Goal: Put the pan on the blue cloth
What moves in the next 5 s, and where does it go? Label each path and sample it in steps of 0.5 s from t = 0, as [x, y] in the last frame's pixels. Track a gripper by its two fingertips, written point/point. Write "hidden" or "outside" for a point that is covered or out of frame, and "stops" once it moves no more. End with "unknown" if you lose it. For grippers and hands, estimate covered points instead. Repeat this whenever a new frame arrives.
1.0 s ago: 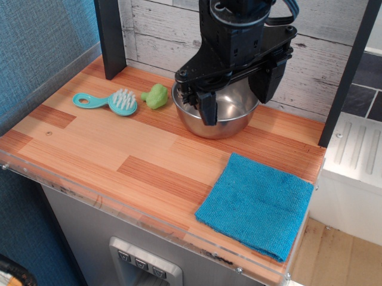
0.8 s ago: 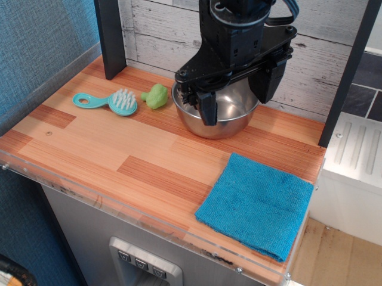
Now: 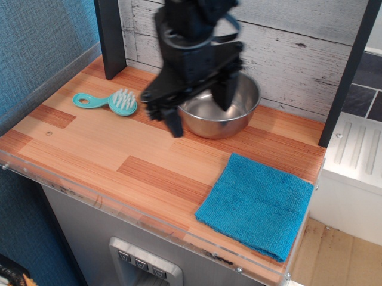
silver metal bowl: [217, 102] [217, 102] [217, 102] [216, 102] [208, 103] [211, 102] [217, 88] [259, 96] [298, 141] [278, 168] [270, 182]
black robot gripper: [178, 135]/[225, 109] [164, 131]/[207, 107] [154, 129]/[192, 107] [164, 128]/[189, 111] [174, 129]/[183, 119] [177, 127]/[185, 117] [181, 114]/[190, 105] [212, 125]/[222, 116] [241, 169]/[253, 161] [221, 196]/[234, 188] [215, 210]/[229, 201]

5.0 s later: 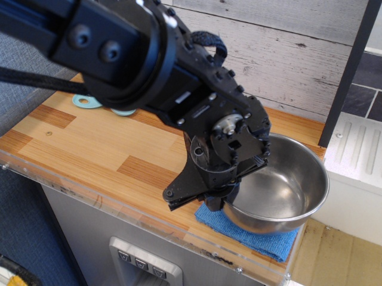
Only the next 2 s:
silver metal bowl: [270, 182] [266, 185] [258, 191] stops
black robot gripper: [215, 210]/[229, 201] [211, 211]/[234, 199] [202, 216]/[241, 196] [195, 205]/[246, 181] [190, 150]/[246, 127]

